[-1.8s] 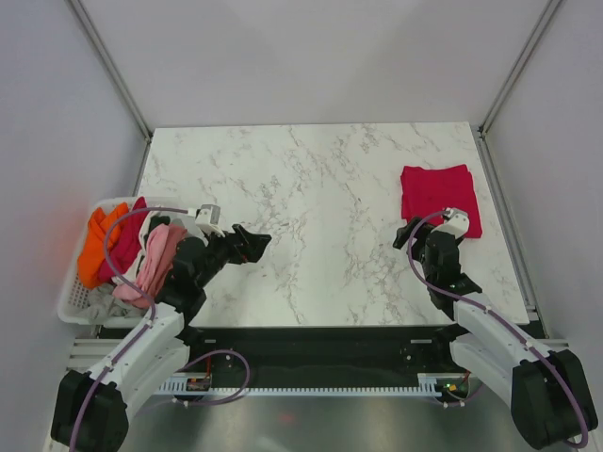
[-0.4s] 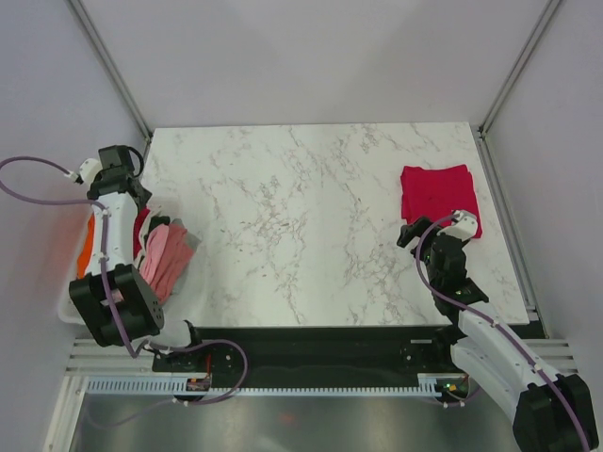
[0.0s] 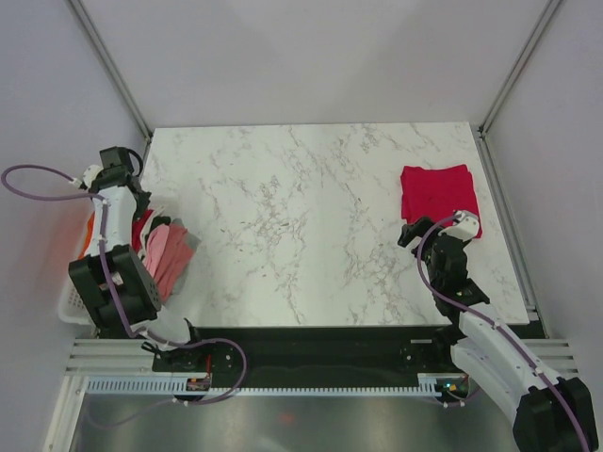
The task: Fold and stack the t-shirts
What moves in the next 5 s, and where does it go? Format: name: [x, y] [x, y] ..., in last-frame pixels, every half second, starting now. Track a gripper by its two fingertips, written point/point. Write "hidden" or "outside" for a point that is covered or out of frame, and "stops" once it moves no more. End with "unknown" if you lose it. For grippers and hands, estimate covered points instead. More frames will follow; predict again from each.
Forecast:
red t-shirt: [127, 239] [130, 214] [142, 192] [211, 191] [265, 213] [278, 233] [278, 233] [278, 233] [284, 233] [290, 233] [294, 234]
robot's left gripper: [140, 213]/[140, 213] [102, 175]/[102, 175] [71, 103]/[71, 103] [229, 83]/[229, 83] [265, 158]/[281, 149] [236, 223]/[264, 211] [246, 226]/[272, 220] [252, 224]/[276, 221] stops
robot's right gripper: [404, 226]/[431, 238] [404, 227]/[430, 239] [404, 229]/[430, 241] [403, 231]/[430, 242] [403, 231]/[429, 242] [402, 230]/[429, 242] [352, 213]/[372, 213] [316, 225]/[333, 223] [328, 215]/[328, 215] [368, 226]/[381, 226] [367, 212]/[396, 216]

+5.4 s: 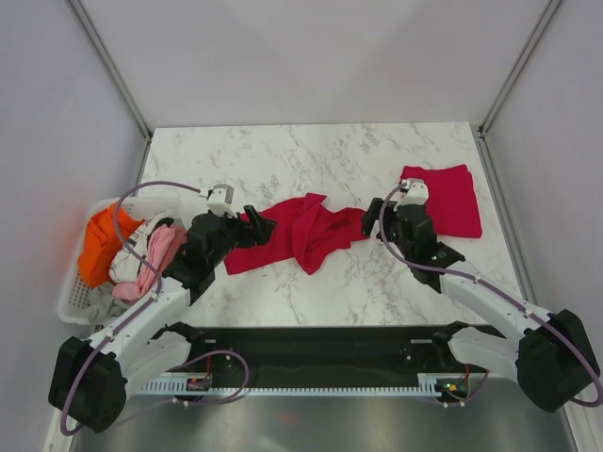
red t-shirt: [294, 234] [294, 234] [294, 234] [296, 233] [302, 232] [306, 232] [306, 232] [307, 220] [312, 205] [322, 220] [322, 222]
robot's left gripper: [251, 222]/[274, 221] [249, 223]/[273, 222] [246, 227]/[270, 225] [248, 227]/[272, 225] [250, 219]/[275, 215] [216, 233]/[236, 222] [228, 226]/[239, 219] [236, 207]/[236, 207] [201, 130]/[201, 130] [210, 234]/[223, 220] [215, 226]/[234, 208]
robot's right gripper: [362, 217]/[390, 219] [320, 254]/[338, 247] [301, 277]/[316, 265] [340, 224]/[340, 224] [392, 248]/[392, 248] [413, 243]/[413, 243] [410, 243]/[410, 243] [404, 226]/[404, 226] [432, 142]/[432, 142] [415, 231]/[430, 238] [387, 226]/[404, 232]

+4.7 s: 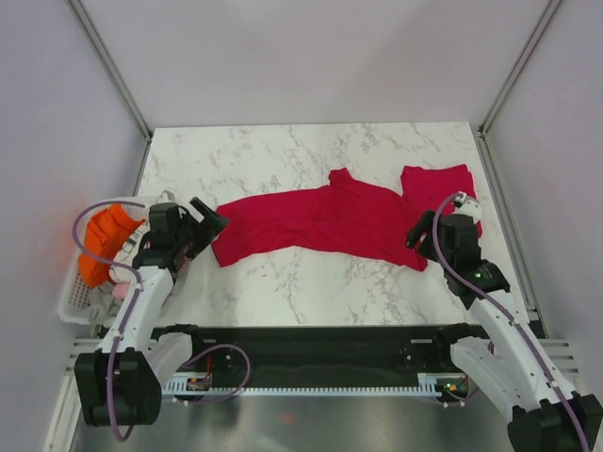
robot's left gripper: [208, 241]/[227, 221] [225, 228]/[244, 211] [222, 222]/[242, 205] [221, 224]/[241, 207] [221, 227]/[241, 210] [222, 239]/[239, 225] [232, 246]/[241, 239] [227, 248]/[238, 241] [237, 240]/[237, 240] [234, 262]/[240, 258] [228, 269]/[245, 258]
robot's right gripper: [406, 233]/[429, 242] [381, 204]/[397, 209] [378, 187]/[391, 191] [384, 189]/[389, 190] [396, 178]/[396, 178] [435, 202]/[435, 202] [432, 216]/[432, 216] [430, 217]/[430, 217] [428, 217]/[428, 217] [443, 222]/[443, 222] [440, 234]/[440, 234]

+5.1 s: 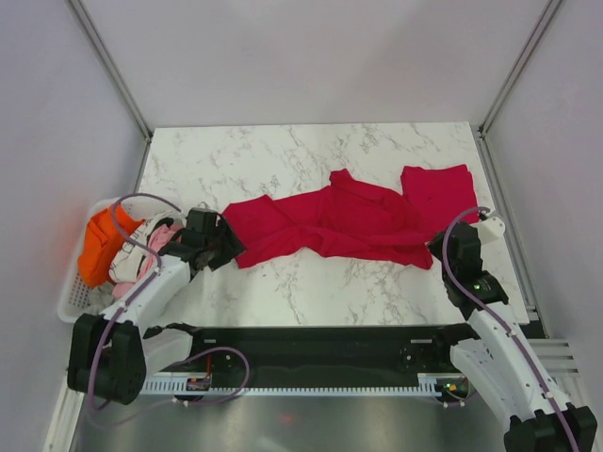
robot's left gripper: [229, 259]/[245, 249] [242, 249]/[242, 249] [245, 222]/[245, 222] [249, 288]/[275, 283] [230, 265]/[247, 256] [237, 262]/[247, 257] [233, 263]/[245, 256] [238, 259]/[238, 259] [245, 254]/[245, 254] [249, 282]/[259, 278] [247, 281]/[255, 278]
robot's right gripper: [437, 234]/[437, 234] [434, 231]/[434, 231] [435, 218]/[435, 218] [438, 226]/[438, 226] [434, 229]/[434, 229] stops

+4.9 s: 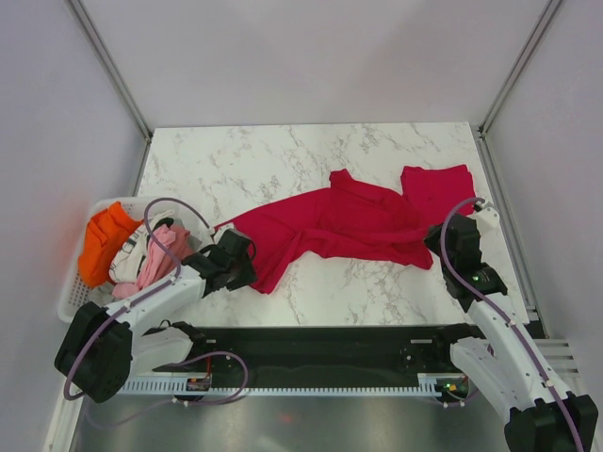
red t-shirt: [326, 227] [326, 227] [325, 227] [329, 210] [343, 170] [338, 216] [305, 163] [312, 102] [324, 160] [327, 193] [322, 200]
robot's left gripper: [246, 281]/[256, 277] [250, 280]/[252, 279] [247, 261]/[247, 261] [214, 174]/[214, 174] [125, 124]/[125, 124] [162, 118]/[162, 118] [189, 102]/[189, 102] [200, 92]/[200, 92] [214, 179]/[214, 179] [204, 223]/[204, 223] [202, 230]/[202, 230]
robot's right gripper: [431, 228]/[431, 228] [431, 228]/[431, 228] [426, 227]/[426, 227] [415, 141]/[415, 141] [533, 107]/[533, 107] [531, 56]/[531, 56] [401, 14]/[401, 14] [424, 32]/[424, 32] [429, 138]/[429, 138] [423, 218]/[423, 218] [417, 229]/[417, 229]

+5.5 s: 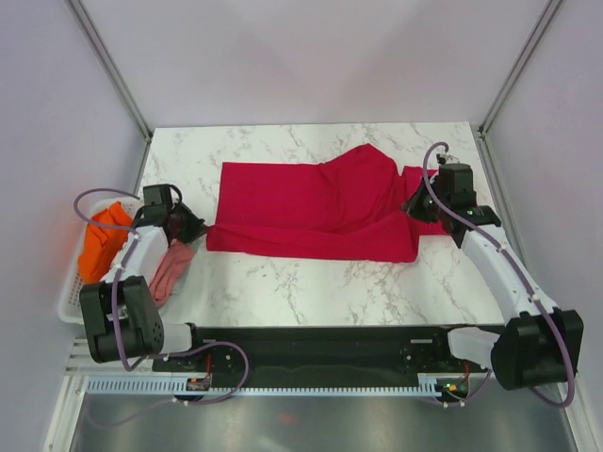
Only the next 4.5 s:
robot's left gripper: [207, 229]/[207, 229] [206, 216]/[206, 216] [211, 217]/[211, 217] [211, 215]/[211, 215] [211, 215]/[211, 215] [209, 221]/[209, 221] [210, 213]/[216, 205] [201, 223]/[219, 202] [210, 244]/[226, 224] [219, 244]/[234, 224]
robot's right gripper: [403, 207]/[403, 207] [401, 184]/[401, 184] [388, 170]/[388, 170] [384, 157]/[384, 157] [387, 157]/[387, 157] [395, 162]/[395, 162] [386, 156]/[405, 162] [392, 189]/[412, 200] [397, 235]/[409, 246] [405, 236]/[407, 238]

